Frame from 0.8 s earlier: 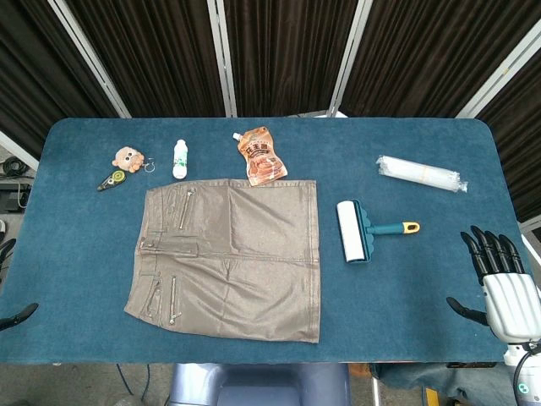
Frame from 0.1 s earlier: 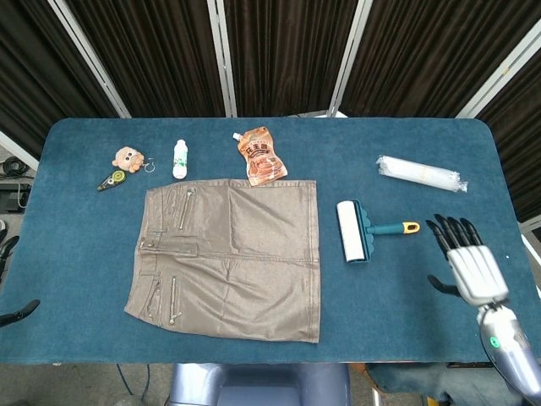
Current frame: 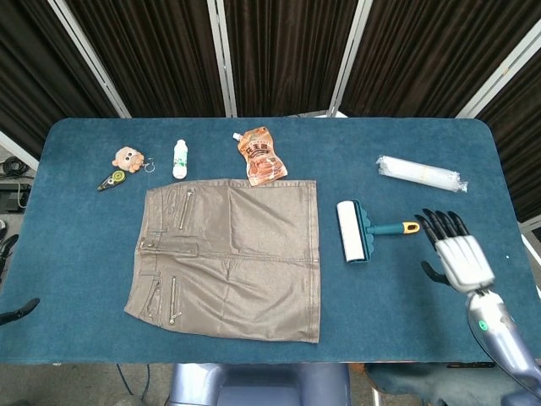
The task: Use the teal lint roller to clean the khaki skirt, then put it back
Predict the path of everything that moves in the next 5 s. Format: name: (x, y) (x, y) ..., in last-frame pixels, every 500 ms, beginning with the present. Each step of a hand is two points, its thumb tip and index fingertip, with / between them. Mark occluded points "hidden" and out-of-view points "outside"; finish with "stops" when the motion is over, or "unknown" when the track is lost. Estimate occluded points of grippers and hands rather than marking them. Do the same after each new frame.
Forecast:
teal lint roller: (369, 230) (369, 230) (369, 230) (366, 229) (351, 223) (294, 247) (254, 273) (273, 264) (306, 245) (273, 272) (255, 285)
right robot hand: (423, 262)/(416, 216) (394, 243)/(380, 207) (389, 241)/(376, 211) (384, 238)/(371, 214) (373, 232)/(359, 212) (312, 246)/(300, 230) (268, 265)/(258, 255) (286, 256)/(278, 247) (319, 239)/(312, 229) (284, 262)/(276, 253) (266, 275)/(258, 267)

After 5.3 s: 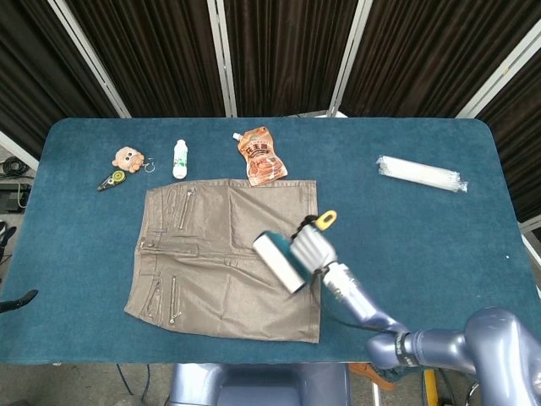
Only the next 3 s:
teal lint roller: (289, 255) (291, 260) (243, 300) (280, 277) (342, 239) (363, 233) (365, 236)
right robot hand: (300, 247)/(293, 238) (302, 252)/(294, 243) (253, 290)/(244, 282) (291, 272)/(283, 262) (356, 241)/(348, 227) (380, 244)/(373, 214) (390, 259)/(383, 205)

